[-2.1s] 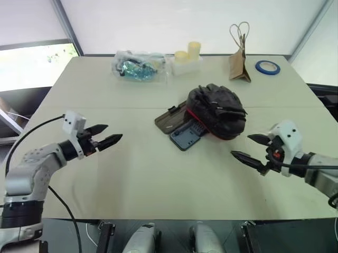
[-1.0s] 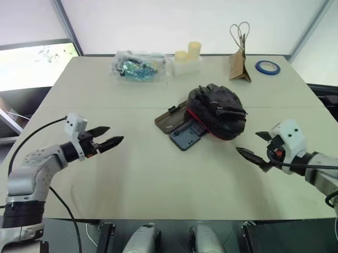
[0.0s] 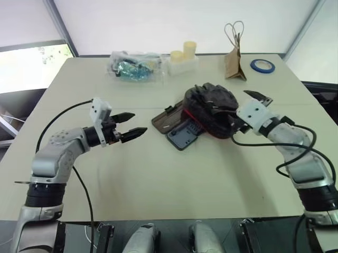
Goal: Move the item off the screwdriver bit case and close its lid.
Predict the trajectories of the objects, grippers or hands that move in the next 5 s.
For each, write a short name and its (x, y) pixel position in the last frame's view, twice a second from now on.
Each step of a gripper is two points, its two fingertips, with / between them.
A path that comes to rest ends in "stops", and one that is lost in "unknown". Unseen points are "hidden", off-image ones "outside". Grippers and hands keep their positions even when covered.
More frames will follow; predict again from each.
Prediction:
black and red boxing focus mitt: (212, 111) (232, 103) (257, 93) (274, 99) (275, 112) (284, 122) (296, 130) (298, 138) stops
left gripper: (135, 114)/(147, 128) (141, 113)/(153, 128) (148, 111)/(159, 128) (158, 111)/(169, 128) (156, 111)/(167, 127) (151, 108)/(163, 123) (148, 105)/(161, 118) (151, 99)/(163, 112) (160, 108)/(169, 122) (162, 115)/(170, 122) (163, 119)/(165, 120)
right gripper: (243, 91)/(222, 113) (250, 85)/(236, 101) (263, 81)/(255, 89) (271, 88)/(265, 94) (277, 100)/(271, 106) (292, 107)/(286, 113) (303, 106)/(294, 117) (273, 98)/(252, 122) (226, 114)/(210, 137) (218, 119)/(201, 139) (220, 121)/(203, 141)

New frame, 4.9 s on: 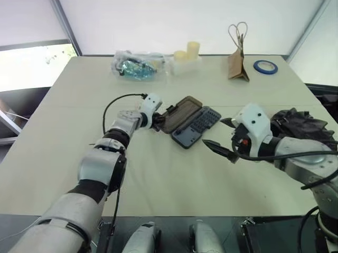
black and red boxing focus mitt: (298, 138) (298, 138) (298, 138) (298, 138) (298, 138) (292, 134) (293, 135) (293, 136) (288, 136) (287, 135) (294, 137)
screwdriver bit case with translucent lid: (188, 122) (187, 127) (172, 143) (169, 148) (168, 148) (164, 148) (165, 148) (165, 148) (163, 150) (163, 151) (166, 150)
left gripper: (164, 119)/(166, 120) (160, 118)/(162, 120) (147, 126)/(149, 128) (147, 128)/(151, 133) (151, 88)/(158, 105) (144, 129)/(147, 135) (146, 149)/(147, 151) (144, 158)/(145, 159) (144, 160)/(145, 162) (145, 161)/(146, 162) (147, 158)/(148, 160)
right gripper: (220, 120)/(202, 140) (222, 124)/(204, 143) (224, 131)/(207, 150) (224, 132)/(208, 151) (223, 133)/(208, 152) (212, 117)/(197, 134) (201, 113)/(188, 128) (188, 119)/(180, 133) (178, 124)/(176, 134) (177, 128)/(179, 137) (178, 122)/(180, 124)

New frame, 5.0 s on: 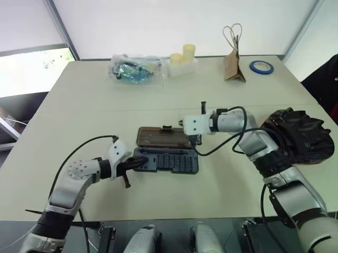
black and red boxing focus mitt: (294, 137) (293, 136) (293, 137) (291, 135) (289, 135) (284, 135) (291, 134) (291, 134) (288, 132) (294, 134) (294, 134)
screwdriver bit case with translucent lid: (166, 150) (166, 150) (165, 150) (164, 150) (163, 151) (162, 150) (166, 142) (167, 138) (167, 138) (173, 139) (175, 147)
left gripper: (147, 158)/(148, 160) (145, 150)/(146, 152) (143, 155)/(144, 156) (145, 157)/(146, 158) (145, 157)/(146, 159) (145, 160)/(146, 161) (148, 154)/(149, 156) (143, 129)/(144, 131) (146, 123)/(147, 125) (159, 114)/(160, 115) (163, 98)/(164, 100)
right gripper: (178, 122)/(180, 124) (181, 116)/(182, 119) (183, 113)/(182, 120) (182, 123)/(179, 137) (180, 125)/(177, 134) (176, 129)/(178, 137) (184, 118)/(186, 122) (182, 112)/(184, 116) (182, 106)/(183, 121) (232, 73)/(217, 102) (203, 114)/(195, 140)

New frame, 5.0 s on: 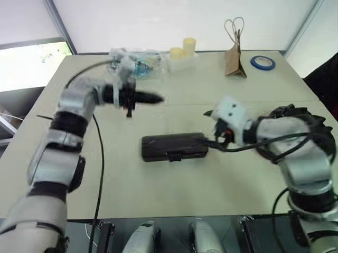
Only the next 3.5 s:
black and red boxing focus mitt: (294, 134) (294, 134) (294, 134) (289, 135) (295, 139) (298, 141) (291, 138) (284, 139)
screwdriver bit case with translucent lid: (175, 147) (175, 148) (175, 148) (172, 148) (176, 150) (178, 150) (174, 150) (170, 152)
left gripper: (163, 98)/(164, 100) (173, 120)/(173, 122) (175, 133)/(174, 135) (174, 135)/(173, 137) (178, 137)/(176, 139) (181, 137)/(179, 139) (176, 137)/(175, 139) (174, 139)/(172, 140)
right gripper: (203, 114)/(195, 140) (174, 154)/(168, 157) (170, 158)/(168, 162) (167, 161)/(165, 164) (172, 158)/(170, 160) (174, 157)/(172, 160) (170, 157)/(168, 160) (165, 157)/(163, 159)

